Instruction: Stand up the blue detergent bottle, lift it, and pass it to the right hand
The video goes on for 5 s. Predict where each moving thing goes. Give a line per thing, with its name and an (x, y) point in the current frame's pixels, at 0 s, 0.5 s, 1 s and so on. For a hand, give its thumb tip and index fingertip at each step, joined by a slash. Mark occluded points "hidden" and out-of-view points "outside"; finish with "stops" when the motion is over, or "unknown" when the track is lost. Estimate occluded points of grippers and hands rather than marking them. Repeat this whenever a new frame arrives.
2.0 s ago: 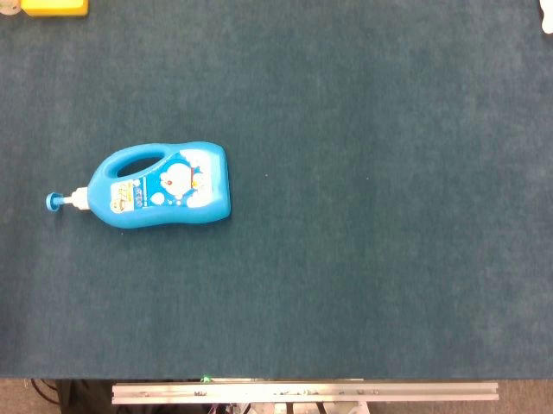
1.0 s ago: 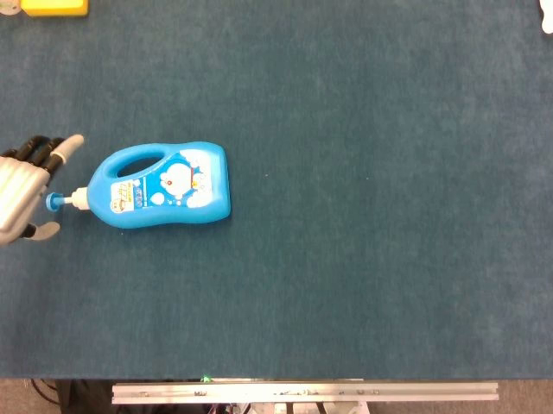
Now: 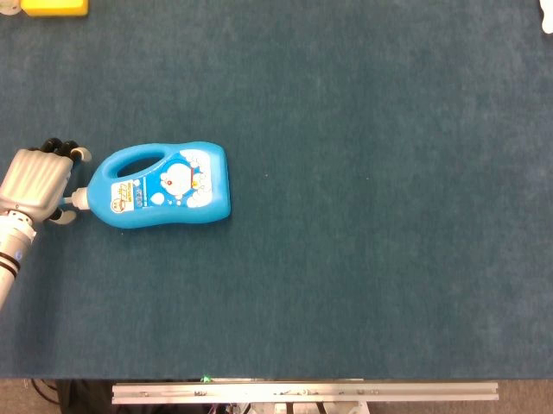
blue detergent bottle: (156, 185) (157, 184) (163, 180) (170, 178) (172, 178) (172, 189) (169, 174) (169, 172) (172, 173) (173, 173) (179, 170)
left robot hand: (74, 213)/(88, 159) (79, 204)/(86, 171) (86, 197)/(91, 176) (89, 187)/(94, 170) (82, 171)/(87, 158) (81, 163)/(87, 153) (95, 152)/(98, 141) (111, 155)/(118, 141) (123, 159)/(132, 143) (123, 154)/(132, 140) (138, 148)/(167, 106)
right robot hand: outside outside outside outside outside outside (514, 171)/(508, 93) (490, 171)/(477, 94) (487, 171)/(474, 94) (497, 171)/(486, 93) (505, 172)/(497, 95)

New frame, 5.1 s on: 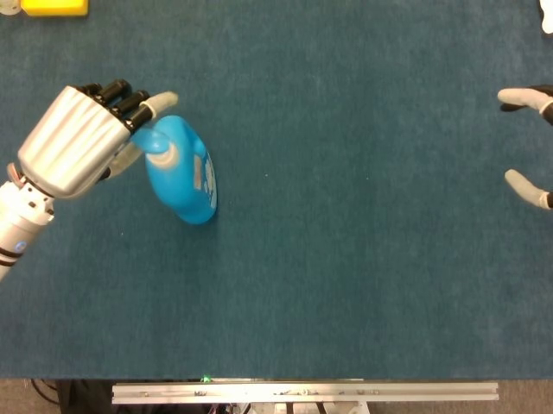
blue detergent bottle: (181, 169) (185, 170) (185, 170) (185, 170) (185, 170) (185, 170) (188, 170) (194, 164) (195, 160) (191, 160) (185, 161)
left robot hand: (142, 147)/(175, 97) (133, 138)/(168, 82) (102, 164)/(133, 82) (103, 194)/(122, 96) (139, 220)/(149, 117) (174, 221)/(178, 121) (195, 211)/(194, 111) (204, 199)/(201, 99) (202, 189)/(197, 85) (196, 180)/(191, 77) (201, 166)/(197, 95)
right robot hand: (507, 173)/(499, 95) (517, 172)/(510, 93) (516, 170)/(509, 92) (513, 168)/(506, 90) (516, 167)/(509, 89) (523, 165)/(519, 88) (530, 164)/(527, 87) (534, 164)/(531, 87) (535, 162)/(532, 86) (535, 161)/(532, 84) (538, 159)/(536, 83)

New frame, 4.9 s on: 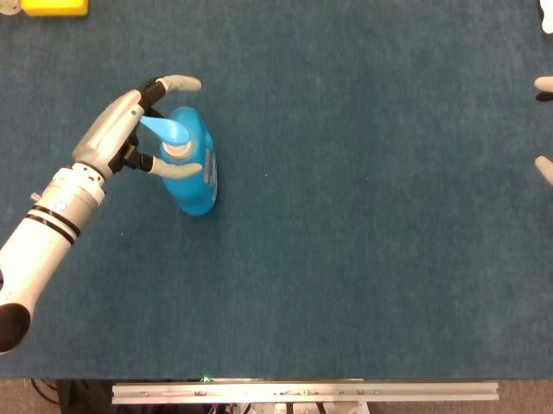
blue detergent bottle: (187, 160) (176, 166) (167, 164) (182, 171) (203, 185) (219, 206) (237, 219) (248, 221) (254, 220) (256, 218) (255, 214)
left robot hand: (201, 167)/(200, 86) (200, 159)/(182, 131) (189, 155)/(170, 128) (191, 162)/(174, 133) (201, 186)/(187, 152) (211, 214)/(201, 178) (225, 230)/(218, 192) (235, 230)/(228, 192) (242, 230)/(237, 192) (246, 226)/(240, 189) (245, 220)/(239, 184)
right robot hand: (537, 160)/(536, 83) (538, 159)/(537, 82) (528, 159)/(524, 81) (486, 169)/(473, 93) (433, 183)/(410, 110) (393, 200)/(360, 131) (354, 203)/(316, 138) (320, 207)/(282, 132) (297, 209)/(257, 133) (284, 208)/(253, 139) (284, 186)/(259, 149)

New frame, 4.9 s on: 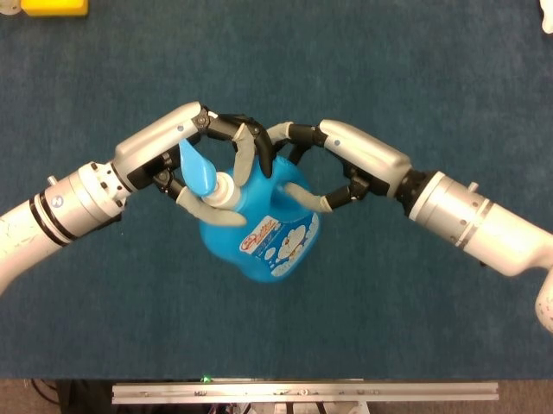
blue detergent bottle: (255, 214) (254, 216) (257, 217) (257, 217) (260, 215) (259, 214) (261, 211) (271, 203) (275, 201) (276, 201) (277, 195)
left robot hand: (245, 221)/(239, 185) (245, 216)/(239, 179) (244, 218)/(238, 182) (242, 213)/(235, 178) (241, 209)/(234, 174) (242, 209)/(237, 172) (244, 208)/(251, 166) (242, 205)/(286, 110) (231, 191)/(270, 79) (221, 181)/(254, 62) (210, 164)/(233, 48)
right robot hand: (285, 186)/(258, 148) (279, 185)/(262, 154) (281, 187)/(262, 153) (276, 187)/(263, 155) (278, 185)/(263, 153) (278, 186)/(264, 154) (279, 186)/(265, 154) (283, 187)/(267, 154) (283, 184)/(267, 148) (283, 183)/(267, 147) (290, 178)/(275, 141)

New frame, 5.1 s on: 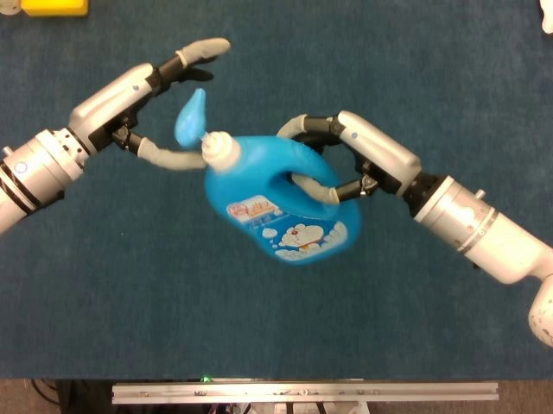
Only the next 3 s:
blue detergent bottle: (277, 194) (306, 180) (355, 162) (407, 153) (448, 151) (466, 154) (488, 155)
left robot hand: (208, 160)/(229, 45) (190, 141)/(208, 42) (164, 132)/(173, 35) (125, 154)/(126, 46) (58, 171)/(55, 75) (16, 183)/(0, 89) (25, 180)/(2, 89)
right robot hand: (292, 177)/(277, 140) (329, 167)/(311, 129) (385, 154)/(366, 113) (442, 150)/(429, 105) (483, 154)/(473, 107) (503, 162)/(496, 112) (532, 166)/(529, 115)

